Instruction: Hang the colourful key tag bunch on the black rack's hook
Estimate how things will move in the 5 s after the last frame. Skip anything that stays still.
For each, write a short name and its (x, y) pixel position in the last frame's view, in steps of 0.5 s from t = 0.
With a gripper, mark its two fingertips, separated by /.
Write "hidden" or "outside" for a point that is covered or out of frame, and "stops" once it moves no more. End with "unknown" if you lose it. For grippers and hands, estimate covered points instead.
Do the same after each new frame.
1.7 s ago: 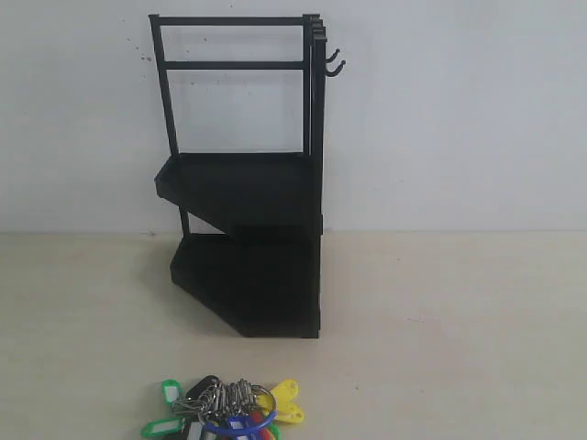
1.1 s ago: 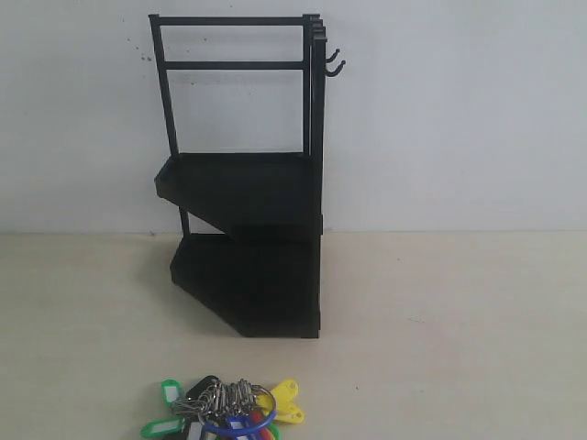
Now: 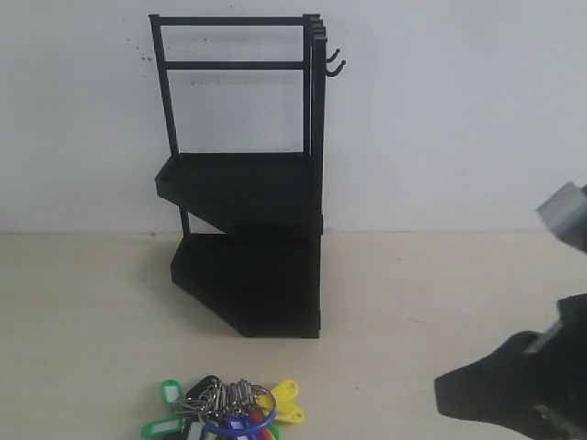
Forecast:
colourful key tag bunch: (223, 412) (223, 412) (223, 412) (219, 410) (209, 408) (199, 405) (263, 390) (344, 373) (390, 354) (356, 321) (351, 303)
robot's right gripper: (445, 390)/(445, 390) (332, 387)/(358, 410) (265, 428)/outside (243, 419)/(271, 438) (230, 404)/(257, 425) (237, 410)/(241, 412) (231, 384)/(234, 384) (327, 307)/(331, 305) (419, 294)/(423, 291) (383, 262)/(387, 258) (378, 239)/(382, 235)

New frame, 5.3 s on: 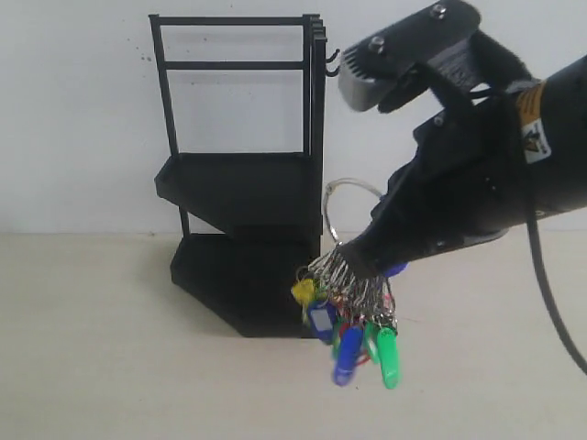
colourful key tag bunch: (353, 290) (359, 273) (415, 189) (405, 108) (367, 120) (340, 135) (336, 140) (330, 152) (337, 155) stops
robot's right gripper: (383, 219)/(388, 216) (384, 217)/(389, 214) (427, 129)/(432, 127) (430, 56)/(435, 54) (385, 76)/(389, 74) (352, 89)/(356, 87) (350, 92)/(354, 91) (334, 100)/(375, 85) (386, 78)/(434, 62) (459, 130)/(515, 116) (480, 274)/(480, 274)

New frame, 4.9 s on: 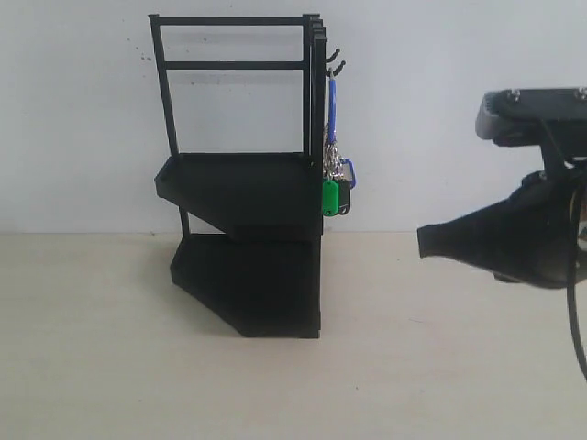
robot's right gripper: (479, 249)/(479, 249) (480, 286)/(481, 286) (481, 285)/(481, 286) (490, 274)/(490, 274) outside outside outside stops

